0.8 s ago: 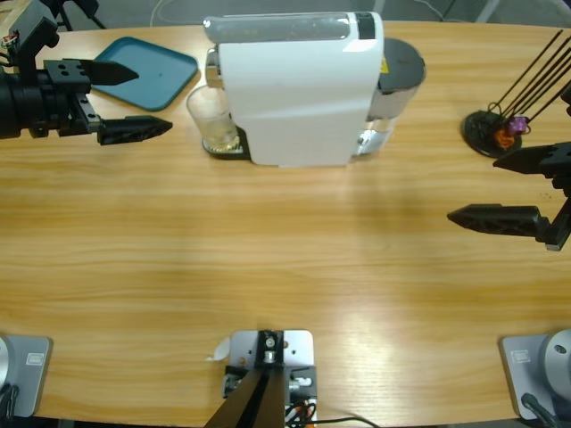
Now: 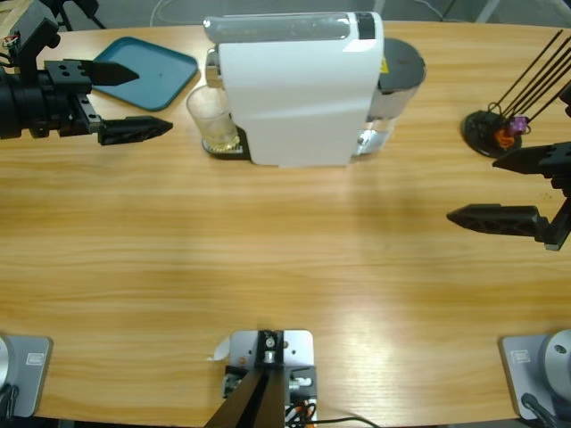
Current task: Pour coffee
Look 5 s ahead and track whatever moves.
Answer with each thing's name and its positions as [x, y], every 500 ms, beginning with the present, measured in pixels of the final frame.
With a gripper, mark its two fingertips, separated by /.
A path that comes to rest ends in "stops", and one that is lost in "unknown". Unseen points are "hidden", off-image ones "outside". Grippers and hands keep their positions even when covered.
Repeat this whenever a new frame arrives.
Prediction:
clear glass with amber liquid: [213, 119] [213, 119] [213, 119] [213, 119] [213, 119] [213, 119] [213, 119] [213, 119] [213, 119] [209, 118] [197, 116]
robot's left gripper: [119, 77]/[149, 128] [119, 77]/[149, 128] [118, 77]/[148, 126] [117, 78]/[147, 126] [114, 88]/[143, 133] [147, 96]/[159, 146] [175, 76]/[185, 122] [197, 79]/[205, 126] [204, 79]/[210, 124] [206, 101]/[206, 101] [184, 96]/[184, 96]
robot's right gripper: [473, 216]/[516, 164] [473, 216]/[516, 164] [473, 216]/[516, 164] [472, 217]/[516, 164] [472, 218]/[514, 165] [465, 222]/[507, 170] [448, 218]/[490, 169] [467, 230]/[508, 179] [479, 224]/[523, 171] [485, 220]/[530, 167] [496, 217]/[542, 163]

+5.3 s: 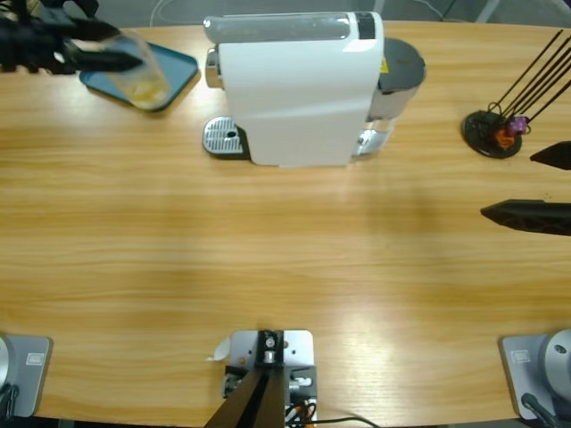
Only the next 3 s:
clear glass with amber liquid: [136, 71] [81, 34] [111, 41] [121, 58] stops
robot's left gripper: [105, 41]/[105, 41] [57, 6]/[57, 6] [100, 23]/[100, 23] [101, 37]/[117, 41] [93, 29]/[132, 39] outside outside/[41, 82]
robot's right gripper: [511, 211]/[559, 158] [514, 198]/[565, 147] [507, 192]/[560, 142] [505, 196]/[557, 146] [505, 196]/[557, 146] [506, 196]/[558, 146] [510, 195]/[563, 145]

